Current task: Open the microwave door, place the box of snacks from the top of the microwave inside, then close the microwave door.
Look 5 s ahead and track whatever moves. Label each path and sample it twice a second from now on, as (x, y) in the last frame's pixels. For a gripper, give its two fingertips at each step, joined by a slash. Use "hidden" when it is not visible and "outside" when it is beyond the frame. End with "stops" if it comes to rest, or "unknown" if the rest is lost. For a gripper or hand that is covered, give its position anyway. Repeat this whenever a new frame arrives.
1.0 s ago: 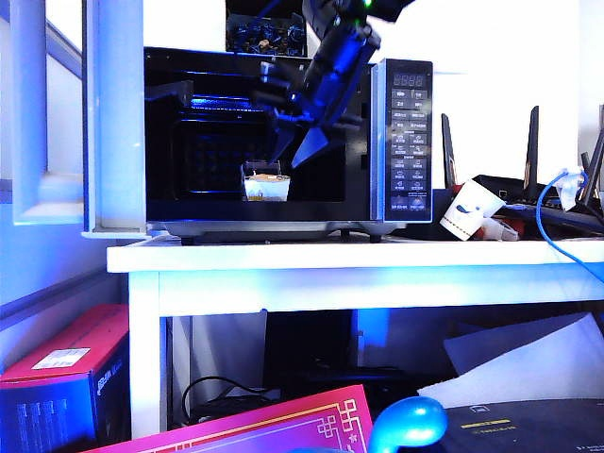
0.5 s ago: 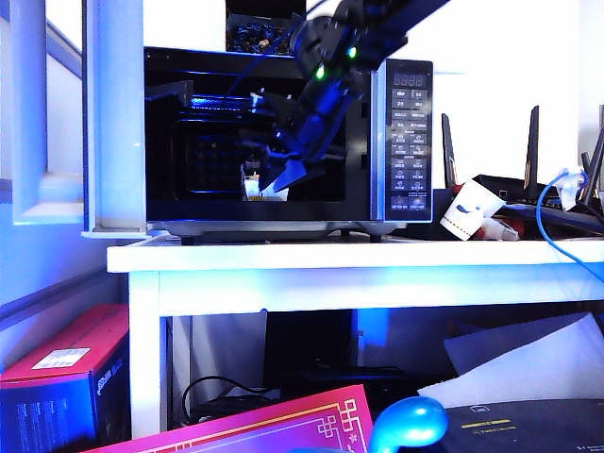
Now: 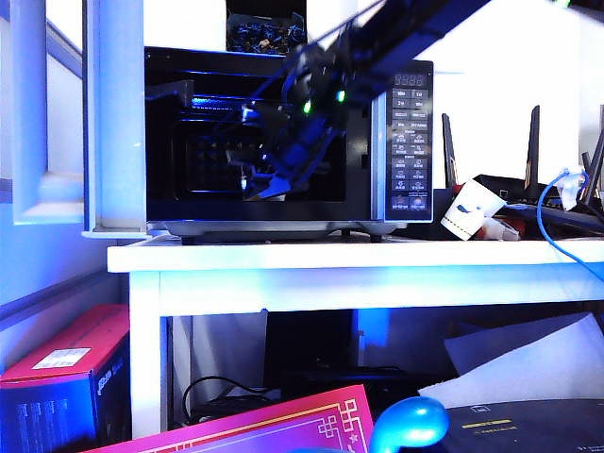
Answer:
black microwave door: (106, 115) (106, 115) (106, 115) (106, 115) (106, 115) (106, 115) (148, 117) (213, 117) (240, 119) (254, 124) (254, 131)
robot's left gripper: (215, 1)/(215, 1) (215, 1)/(215, 1) (214, 1)/(214, 1) outside outside outside outside outside (224, 12)/(224, 12) (288, 29)/(288, 29) (306, 53)/(306, 53)
robot's right gripper: (243, 196)/(258, 197) (239, 180)/(254, 181) (255, 180)/(270, 182) (302, 5)/(302, 5) outside outside stops

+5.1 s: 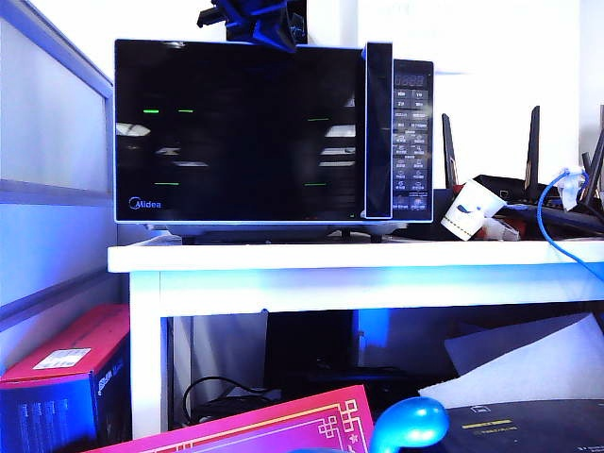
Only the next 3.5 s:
robot's left gripper: (302, 54)/(302, 54) (304, 73)/(304, 73) (280, 68)/(280, 68) outside outside outside outside outside

